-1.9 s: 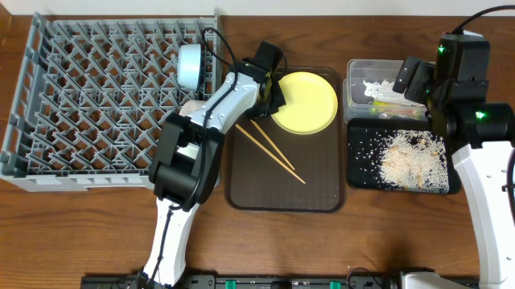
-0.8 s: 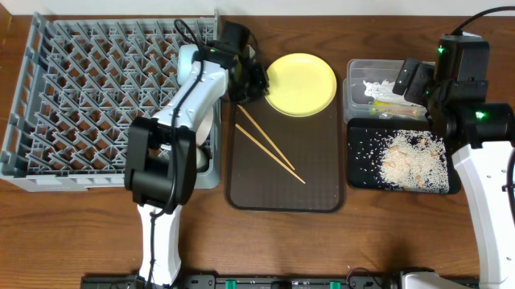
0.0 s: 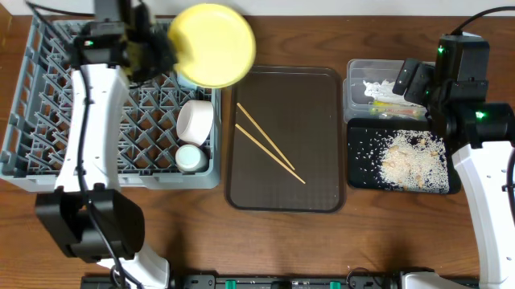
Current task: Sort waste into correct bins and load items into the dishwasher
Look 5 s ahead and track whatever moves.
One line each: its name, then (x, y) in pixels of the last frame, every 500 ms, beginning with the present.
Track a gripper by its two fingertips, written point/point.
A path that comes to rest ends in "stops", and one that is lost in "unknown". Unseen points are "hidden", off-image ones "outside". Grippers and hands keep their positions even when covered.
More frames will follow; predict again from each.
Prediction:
yellow plate: (212, 46) (173, 48) (144, 51) (134, 53) (137, 53) (140, 53) (140, 53) (145, 54) (156, 60) (158, 61) (165, 67)
robot's left gripper: (168, 58)/(170, 58) (122, 57)/(124, 56) (97, 59)/(99, 59) (85, 59)/(87, 58) (85, 56)/(87, 56) (87, 52)/(89, 51) (85, 43)/(87, 43) (94, 38)/(96, 38) (107, 37)/(108, 37) (108, 38)/(110, 38) (122, 43)/(123, 43)

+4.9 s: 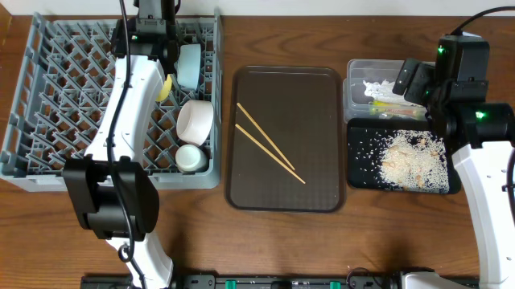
yellow plate: (163, 66) (171, 70) (179, 72) stops
wooden chopstick: (266, 136) (266, 136) (266, 136) (266, 136) (266, 136) (266, 136) (266, 136) (266, 132) (269, 122) (270, 114) hidden
robot's left gripper: (120, 43)/(121, 44) (128, 46)/(137, 49) (126, 45)/(145, 49) (144, 36)/(173, 43) (240, 103)/(265, 101) (257, 128)/(275, 121) (259, 130)/(275, 122) (260, 135)/(275, 127) (270, 130)/(271, 129) (250, 89)/(252, 89) (151, 84)/(153, 85)

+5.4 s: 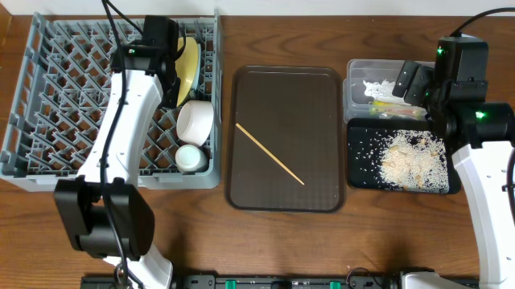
wooden chopstick: (270, 153) (270, 153) (270, 153) (270, 153) (270, 153) (270, 153) (272, 153) (277, 144) (248, 117) (165, 110) (156, 124)
robot's left gripper: (144, 97)/(146, 97) (142, 107)/(157, 112) (169, 96)/(189, 99) (263, 115)/(284, 113) (264, 140)/(281, 134) (260, 150)/(273, 142) (269, 152)/(274, 149) (275, 147)/(276, 146) (254, 108)/(256, 108) (152, 100)/(153, 100) (140, 111)/(156, 113)

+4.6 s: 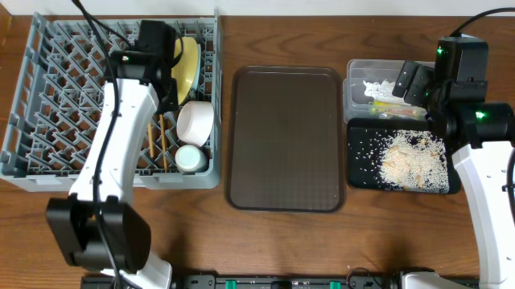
wooden chopstick: (149, 111) (158, 127) stops
robot's left gripper: (144, 104)/(146, 104) (137, 111)/(158, 114) (117, 123)/(146, 120) (105, 173)/(140, 159) (134, 182)/(165, 164) (143, 172)/(176, 159) (151, 164)/(191, 164) (149, 162)/(189, 163) (152, 157)/(192, 159) (160, 162)/(198, 165) (161, 163)/(199, 166)

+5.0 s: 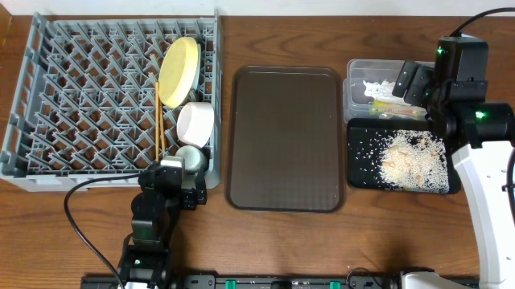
robot's left gripper: (161, 163)/(199, 166) (163, 160)/(201, 165) (155, 151)/(197, 155) (140, 151)/(185, 152) (149, 165)/(190, 166) (150, 166)/(191, 167) (146, 164)/(188, 165) stops
robot's right gripper: (408, 74)/(456, 88) (408, 74)/(456, 88) (408, 74)/(456, 88) (408, 74)/(456, 88) (408, 74)/(456, 88) (408, 74)/(456, 88) (408, 74)/(456, 88) (408, 74)/(456, 88) (408, 75)/(456, 89) (408, 86)/(458, 97) (401, 121)/(452, 127)

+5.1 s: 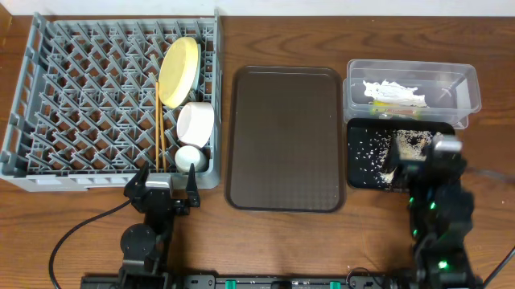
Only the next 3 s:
robot's right gripper: (394, 134)/(442, 138) (371, 164)/(414, 162) stops

